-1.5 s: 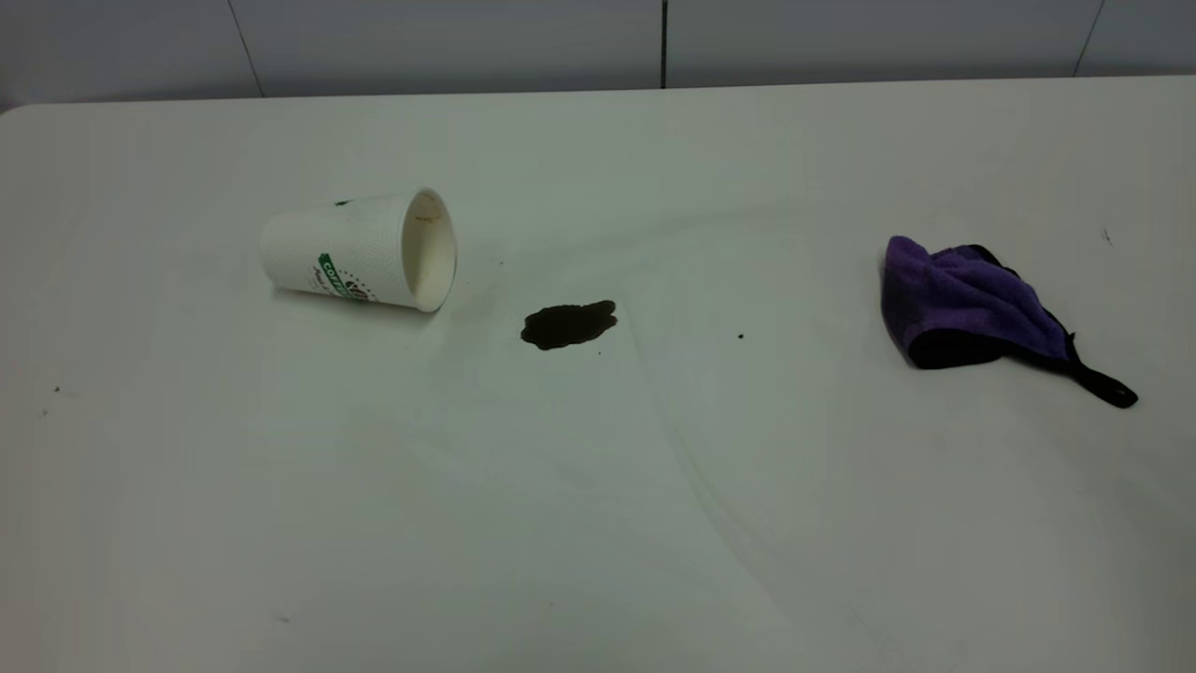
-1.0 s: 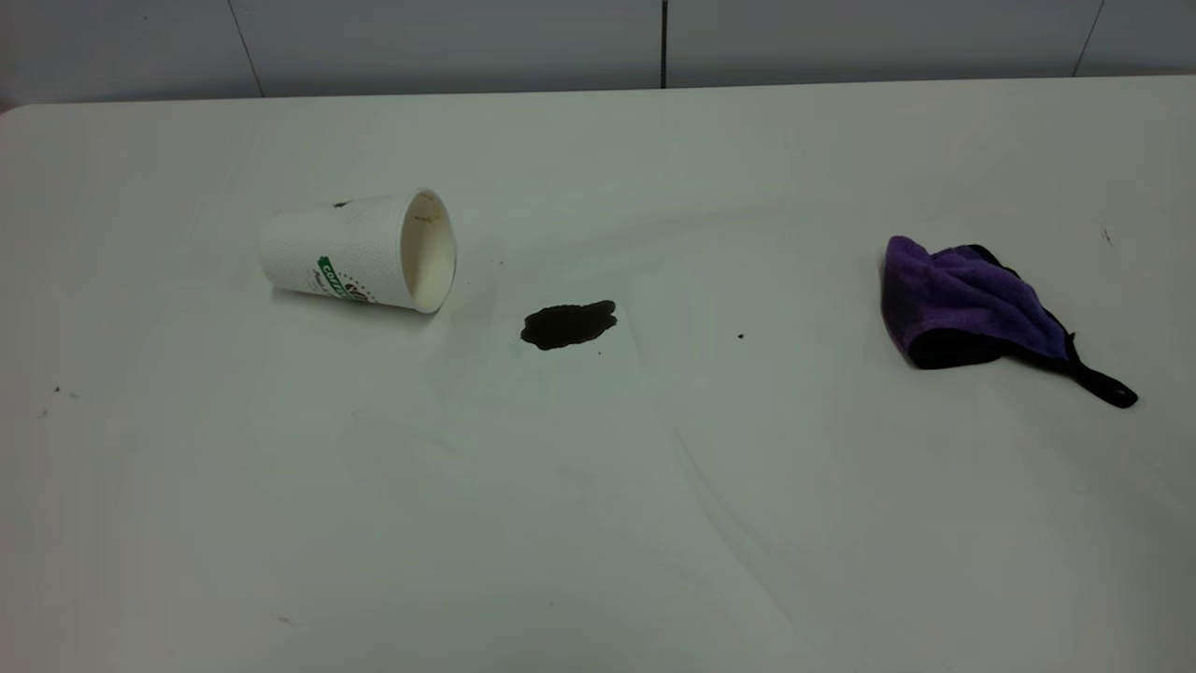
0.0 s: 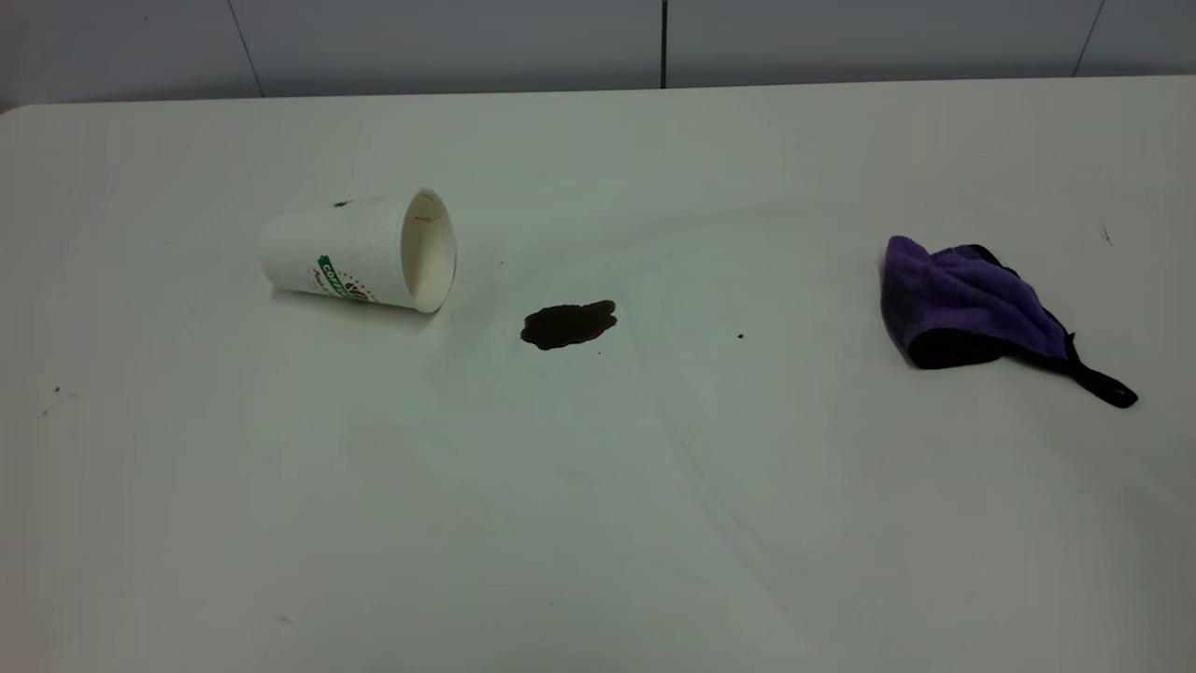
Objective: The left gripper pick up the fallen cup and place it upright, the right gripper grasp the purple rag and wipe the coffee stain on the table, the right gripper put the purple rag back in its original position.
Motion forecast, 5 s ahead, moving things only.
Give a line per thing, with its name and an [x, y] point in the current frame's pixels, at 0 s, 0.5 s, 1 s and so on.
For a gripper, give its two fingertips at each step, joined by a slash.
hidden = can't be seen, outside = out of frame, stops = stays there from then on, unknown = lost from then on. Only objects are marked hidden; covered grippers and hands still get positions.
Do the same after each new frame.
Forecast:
white paper coffee cup: [361, 250] [361, 250] [361, 250] [361, 250] [361, 250] [361, 250] [395, 202] [385, 149] [389, 166] [403, 196] [404, 196]
robot's left gripper: outside outside outside [117, 23]/[246, 77] [343, 142]/[430, 200] [370, 169]/[435, 224] [355, 166]/[361, 171] [322, 12]/[323, 13] [348, 108]/[349, 109] [329, 104]/[381, 120] outside

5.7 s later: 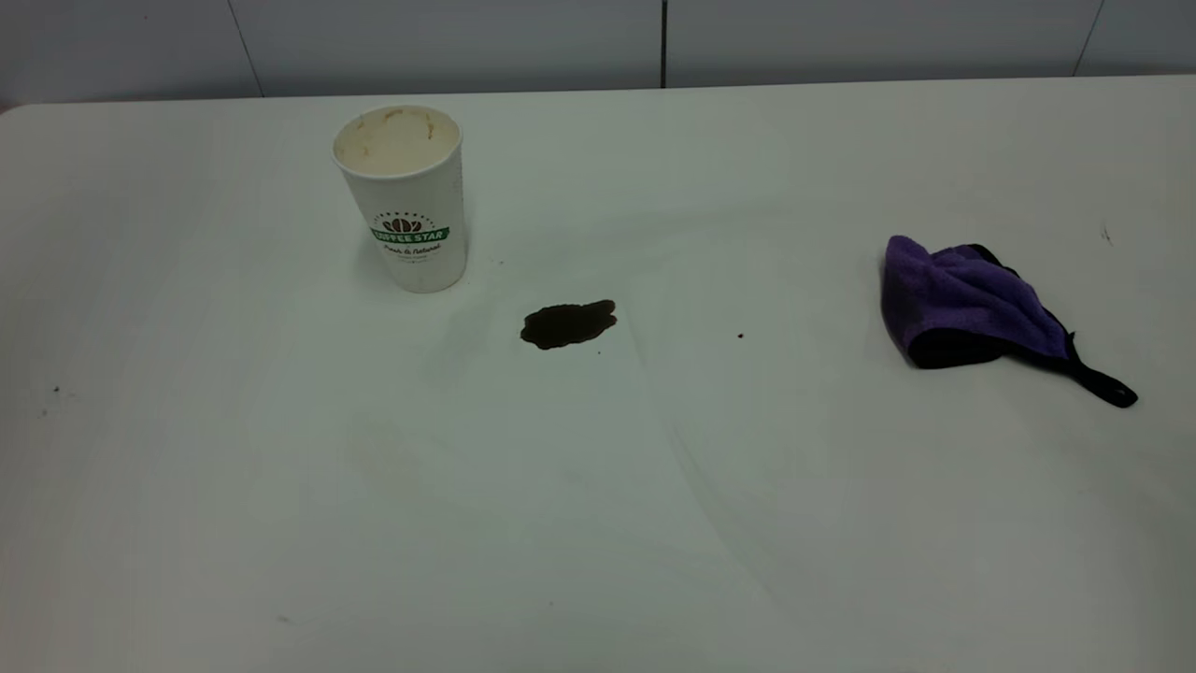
purple rag with black trim: [977, 310] [977, 310] [977, 310] [977, 310] [977, 310] [977, 310] [977, 310] [977, 310] [977, 310] [974, 309] [797, 286]
robot's right gripper: outside outside outside outside outside outside outside [1073, 183]/[1187, 172] [962, 258]/[1043, 240] [941, 304]/[978, 298] [756, 260]/[768, 258]

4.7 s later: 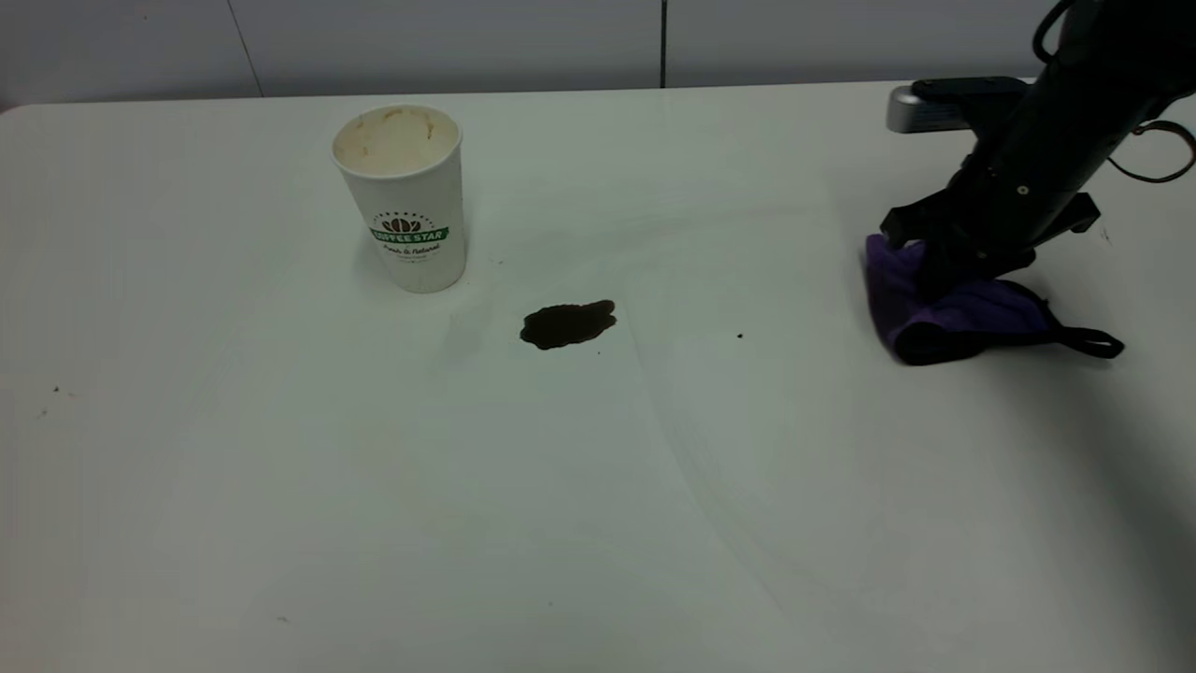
purple rag with black trim: [959, 305] [705, 276] [615, 325] [548, 355] [524, 345] [576, 294] [745, 275] [858, 268] [875, 262] stops
robot's right gripper: [923, 298]/[937, 296] [682, 245]/[695, 242] [608, 304]/[620, 303] [506, 343]/[520, 341] [501, 321]/[516, 321] [558, 277]/[571, 280] [728, 249]/[740, 252] [861, 116]/[924, 117] outside outside outside

